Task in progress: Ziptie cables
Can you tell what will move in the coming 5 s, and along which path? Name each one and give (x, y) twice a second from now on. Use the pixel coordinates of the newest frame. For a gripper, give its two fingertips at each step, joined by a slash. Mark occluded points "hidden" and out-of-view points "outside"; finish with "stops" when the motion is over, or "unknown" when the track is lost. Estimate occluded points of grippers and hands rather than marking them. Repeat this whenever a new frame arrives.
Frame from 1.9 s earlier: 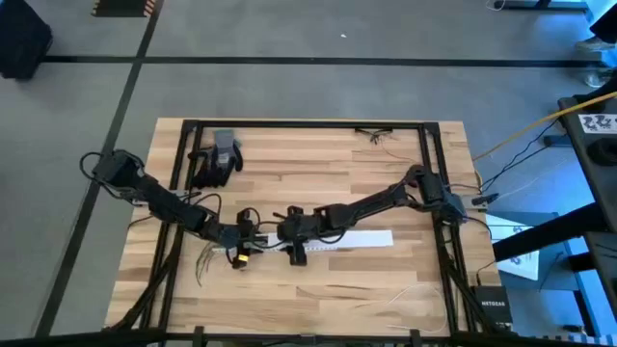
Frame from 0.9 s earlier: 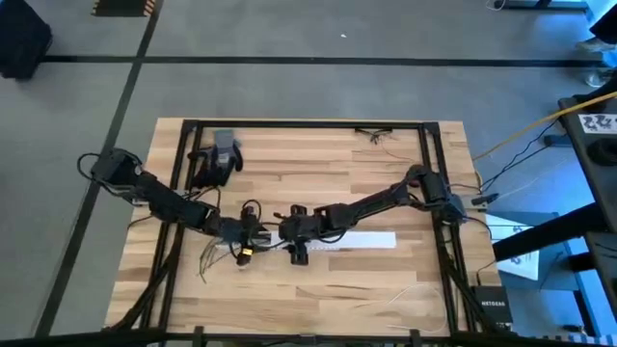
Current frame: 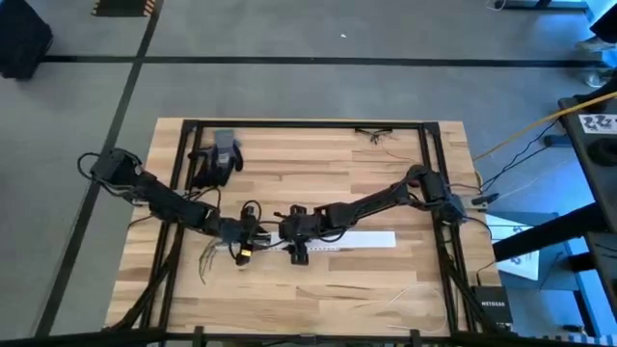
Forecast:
left gripper: (270, 233)/(269, 246) (269, 233)/(268, 251) (271, 232)/(271, 252) (272, 232)/(273, 253) (267, 232)/(267, 253) (254, 234)/(253, 251) (258, 237)/(257, 248) (262, 240)/(262, 246) (264, 242)/(264, 246) (268, 242)/(268, 246) (267, 237)/(266, 245)

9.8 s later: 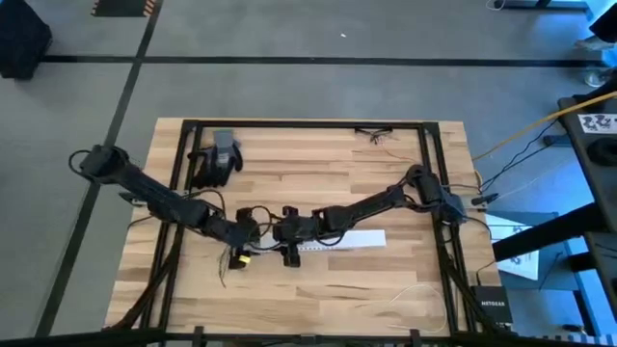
left gripper: (260, 238)/(259, 254) (263, 238)/(262, 247) (264, 240)/(264, 245) (265, 246)/(265, 250) (262, 239)/(262, 253) (256, 235)/(255, 252) (255, 237)/(254, 255) (258, 237)/(257, 250) (263, 234)/(263, 239) stops

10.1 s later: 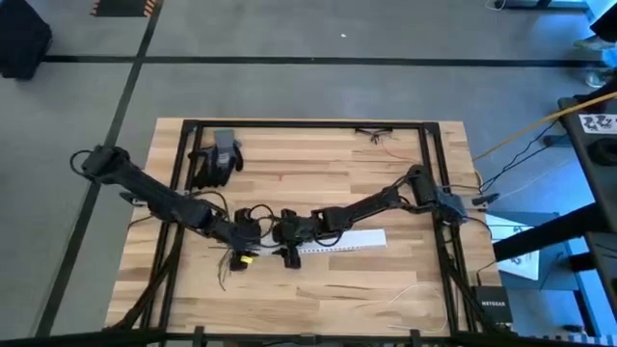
white slotted cable duct: (323, 242) (323, 242) (322, 244) (322, 245) (321, 245) (318, 244) (317, 243) (317, 242) (314, 241) (308, 242) (303, 243)
bundle of thin wires: (244, 252) (244, 252) (244, 253) (244, 254) (244, 253) (245, 252) (244, 251) (244, 251) (242, 251) (236, 251) (231, 251)
left gripper: (261, 241)/(259, 254) (260, 243)/(259, 251) (261, 246)/(260, 254) (262, 247)/(261, 256) (264, 245)/(264, 255) (266, 244)/(265, 253) (260, 243)/(259, 251) (253, 242)/(252, 249) (248, 242)/(247, 248) (243, 242)/(242, 249) (239, 243)/(238, 250)
right gripper: (271, 236)/(272, 254) (271, 236)/(272, 254) (270, 238)/(271, 255) (270, 239)/(271, 256) (268, 237)/(269, 255) (274, 236)/(275, 253) (311, 232)/(312, 249) (348, 229)/(350, 245) (369, 228)/(371, 243) (365, 230)/(367, 244) (361, 232)/(363, 245)

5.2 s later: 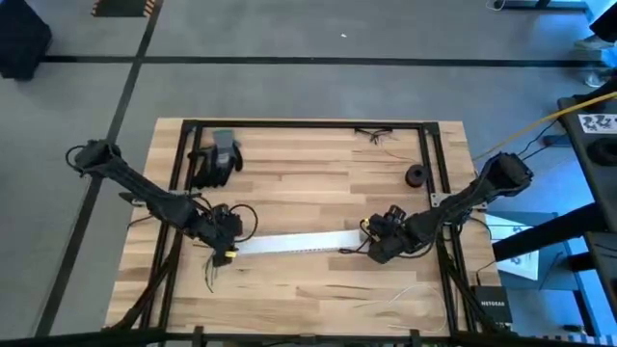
white slotted cable duct: (301, 243) (300, 243) (300, 243) (301, 242) (302, 241) (303, 241) (302, 238) (302, 229) stops
bundle of thin wires: (228, 252) (228, 252) (228, 252) (228, 251) (229, 250) (229, 249) (230, 245) (230, 236) stops
left gripper: (237, 243)/(236, 251) (236, 243)/(235, 251) (237, 242)/(236, 251) (243, 242)/(242, 249) (251, 243)/(250, 247) (251, 240)/(249, 247) (250, 233)/(248, 242) (251, 222)/(249, 230) (255, 200)/(254, 204) (254, 186)/(254, 189) (250, 183)/(250, 186)
right gripper: (360, 232)/(362, 245) (359, 232)/(360, 245) (356, 232)/(358, 245) (350, 230)/(352, 244) (344, 229)/(344, 244) (342, 228)/(342, 244) (341, 224)/(341, 242) (339, 215)/(339, 235) (337, 195)/(337, 205) (345, 183)/(345, 185) (360, 180)/(360, 183)

